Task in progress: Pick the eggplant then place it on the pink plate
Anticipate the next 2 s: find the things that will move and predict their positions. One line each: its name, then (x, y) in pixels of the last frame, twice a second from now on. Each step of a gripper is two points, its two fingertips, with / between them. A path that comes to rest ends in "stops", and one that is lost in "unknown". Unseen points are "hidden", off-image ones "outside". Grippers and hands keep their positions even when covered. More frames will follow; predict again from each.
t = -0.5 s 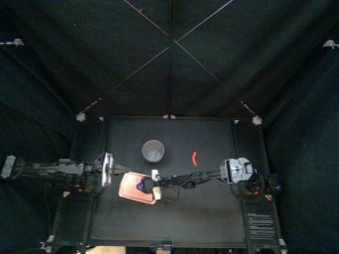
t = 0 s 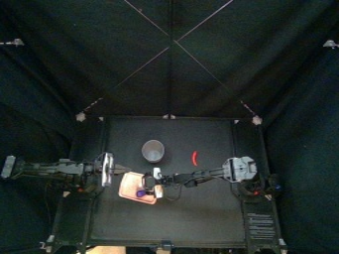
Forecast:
right gripper: (141, 177)/(142, 193) (167, 171)/(168, 186) (193, 166)/(194, 182) (202, 165)/(203, 181) (202, 165)/(203, 181)

